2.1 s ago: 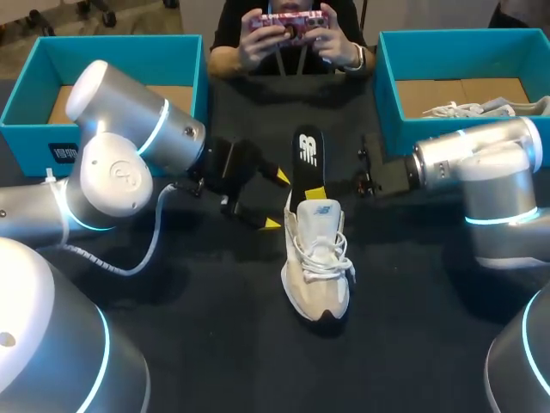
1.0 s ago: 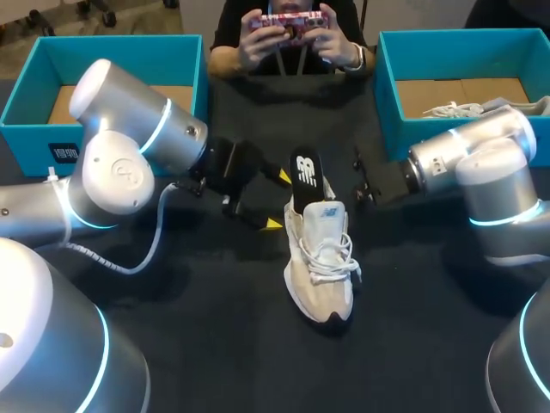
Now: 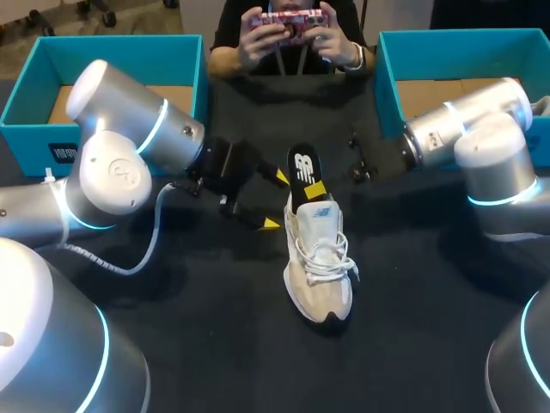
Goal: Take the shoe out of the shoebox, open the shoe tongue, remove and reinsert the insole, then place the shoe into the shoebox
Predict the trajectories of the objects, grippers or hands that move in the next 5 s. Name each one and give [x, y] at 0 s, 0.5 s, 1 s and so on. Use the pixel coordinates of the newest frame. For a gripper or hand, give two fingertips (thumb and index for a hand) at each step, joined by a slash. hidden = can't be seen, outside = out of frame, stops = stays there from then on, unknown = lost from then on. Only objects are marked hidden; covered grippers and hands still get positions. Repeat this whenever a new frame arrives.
black insole: [312, 218] [313, 231] [314, 238] [315, 240] [315, 247] [318, 250] stops
robot's left gripper: [285, 188]/[276, 225] [285, 189]/[277, 227] [285, 191]/[276, 228] [284, 192]/[275, 229] [283, 191]/[275, 228] [284, 191]/[275, 229] [282, 190]/[274, 228] [282, 191]/[274, 229] [282, 192]/[273, 229] [280, 188]/[271, 225] [270, 177]/[260, 215]
robot's right gripper: [307, 195]/[307, 195] [309, 210]/[309, 210] [308, 217]/[309, 218] [309, 206]/[310, 206] [311, 220]/[312, 220] [312, 217]/[314, 217] [315, 206]/[316, 206] [318, 212]/[319, 212] [313, 200]/[319, 200] [326, 182]/[336, 182] [344, 178]/[346, 178]

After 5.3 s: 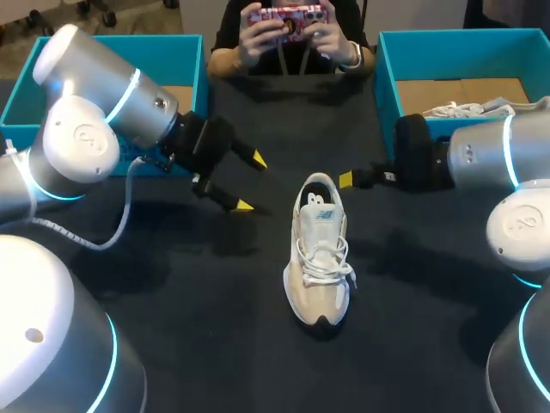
pink patterned phone: [288, 24] [288, 21] [288, 21] [287, 20] [287, 16] [287, 9] [286, 13] stops
robot's left gripper: [262, 171]/[251, 208] [254, 158]/[243, 195] stops
robot's right gripper: [341, 184]/[341, 184] [330, 179]/[330, 179] [327, 176]/[327, 176] [322, 189]/[322, 189] [319, 192]/[319, 192] [317, 207]/[317, 207] [321, 220]/[321, 220] [316, 208]/[316, 208] [318, 216]/[318, 216] [316, 213]/[316, 213] [313, 211]/[313, 211]

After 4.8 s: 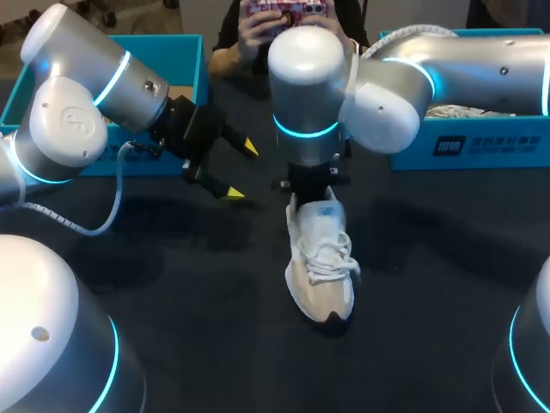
robot's right gripper: [310, 212]/[310, 212] [321, 215]/[321, 215] [308, 226]/[329, 225] [300, 232]/[343, 230] [298, 228]/[343, 227] [298, 230]/[346, 227] [312, 231]/[334, 229] [321, 232]/[328, 232] [318, 226]/[328, 225] [315, 211]/[335, 204] [300, 191]/[332, 161]

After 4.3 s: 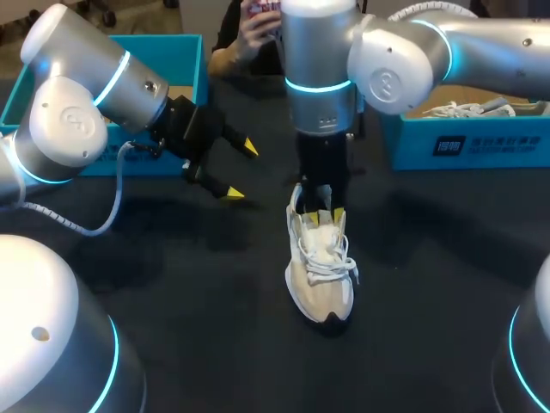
white sneaker: [320, 250] [320, 250] [320, 250] [320, 250] [322, 251] [323, 251] [328, 246] [344, 217] [360, 189] [383, 163] [411, 139]
hand on the right: outside outside outside outside outside outside [317, 9]/[327, 2] [310, 18]/[320, 12] [303, 27]/[312, 21] [292, 32]/[298, 29] [279, 35]/[278, 36]
robot's right gripper: [319, 223]/[332, 221] [305, 195]/[337, 174] [297, 193]/[324, 158] [299, 195]/[317, 157] [308, 196]/[316, 158] [314, 202]/[317, 174] [318, 194]/[319, 188] [324, 182]/[326, 177] [340, 136]/[342, 130] [367, 103]/[368, 97] [363, 102]/[365, 96]

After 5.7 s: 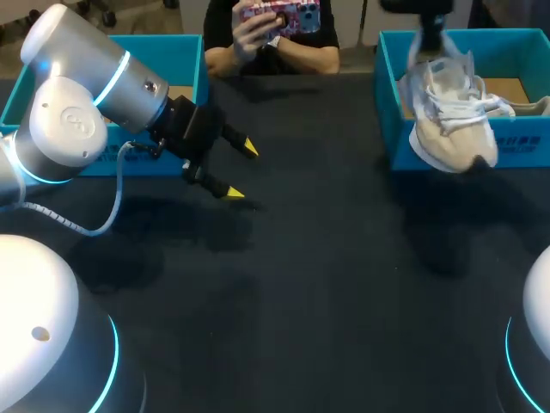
white sneaker: [449, 104] [469, 94] [489, 84] [514, 69] [518, 55] [496, 45] [496, 41] [488, 35] [485, 32] [481, 29] [478, 46]
pink patterned phone: [280, 18] [280, 18] [280, 18] [280, 19] [281, 21] [282, 22] [281, 23] [285, 28] [287, 28] stops
hand on the left: [256, 10]/[252, 2] [256, 10]/[252, 2] [256, 10]/[253, 2] [257, 11]/[253, 3] [258, 13]/[255, 4] [259, 14]/[255, 5] [259, 15]/[254, 5] [263, 18]/[260, 8] [266, 18]/[263, 8] stops
hand on the right: [261, 40]/[250, 46] [263, 39]/[252, 46] [264, 38]/[254, 45] [271, 37]/[260, 43] [283, 33]/[273, 37] [300, 24]/[293, 30] [324, 9]/[339, 8] [314, 18]/[313, 6] [315, 19]/[315, 8] stops
robot's right gripper: [435, 53]/[436, 48] [458, 40]/[459, 35] [472, 36]/[474, 30] [508, 25]/[510, 21] [531, 14]/[534, 10] [532, 19]/[537, 17] [537, 18]/[542, 16] outside outside outside [547, 40]/outside

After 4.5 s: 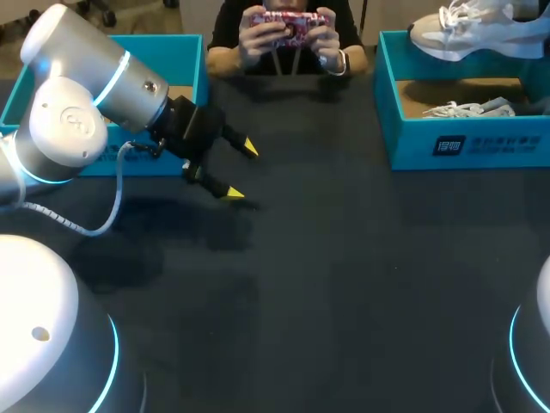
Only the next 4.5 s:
white sneaker: [481, 29] [478, 46] [476, 61] [475, 69] [472, 77] [469, 82] stops
hand on the left: [268, 19]/[266, 9] [268, 19]/[266, 9] [268, 19]/[266, 9] [268, 19]/[266, 9] [268, 19]/[266, 10] [268, 19]/[266, 10] [268, 19]/[266, 10] [272, 19]/[270, 9] [277, 22]/[276, 12] [278, 25]/[278, 15]
hand on the right: [316, 20]/[317, 9] [316, 20]/[318, 9] [316, 20]/[318, 9] [316, 20]/[318, 9] [316, 20]/[318, 9] [316, 20]/[318, 9] [316, 20]/[318, 9] [321, 21]/[323, 9] [324, 28]/[327, 22] [325, 29]/[330, 22]
robot's left gripper: [253, 159]/[241, 196] [253, 159]/[241, 196] [253, 159]/[241, 196] [253, 159]/[241, 196] [253, 159]/[241, 196] [253, 159]/[241, 196] [253, 159]/[241, 196] [253, 159]/[241, 196] [253, 159]/[241, 196] [251, 146]/[244, 182]
robot's right gripper: outside [547, 40]/outside [540, 60]/[546, 60] [541, 65]/[547, 65] [536, 72]/[542, 72] [529, 81]/[535, 81] [525, 86]/[534, 86] [512, 76]/[541, 76] [503, 60]/[544, 63] [495, 57]/[537, 60]

